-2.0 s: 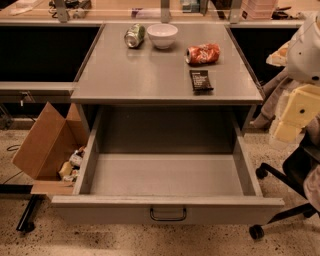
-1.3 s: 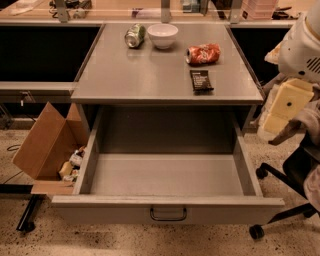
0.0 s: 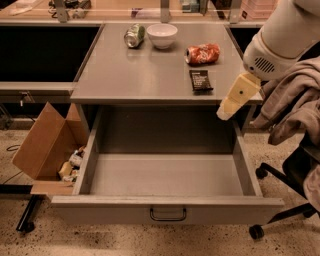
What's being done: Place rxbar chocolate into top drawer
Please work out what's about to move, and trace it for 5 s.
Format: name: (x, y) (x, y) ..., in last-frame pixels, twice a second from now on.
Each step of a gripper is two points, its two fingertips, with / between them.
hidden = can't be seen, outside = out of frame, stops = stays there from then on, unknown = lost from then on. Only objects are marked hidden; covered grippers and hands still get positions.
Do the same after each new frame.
robot gripper: (222, 117)/(253, 60) (216, 108)/(252, 60) (206, 95)/(250, 61) (197, 87)/(247, 63) (189, 82)/(243, 66) (185, 82)/(239, 70) (183, 82)/(237, 73) (181, 83)/(233, 76) (182, 84)/(230, 78) (186, 84)/(223, 79) (196, 82)/(213, 78)

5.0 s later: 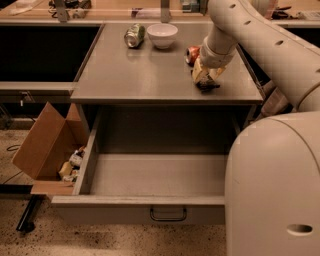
dark rxbar chocolate bar: (205, 79) (204, 77) (202, 74) (200, 78) (197, 81) (193, 93) (186, 121) (186, 123) (186, 131) (188, 146) (189, 153)
robot gripper: (196, 82)/(213, 78) (195, 79)/(211, 75) (194, 77)/(210, 72) (191, 81)/(207, 74) (189, 85)/(204, 77) (185, 98)/(199, 89) (181, 129)/(193, 118) (180, 131)/(193, 120) (181, 138)/(194, 127) (182, 152)/(194, 142) (183, 158)/(193, 148)

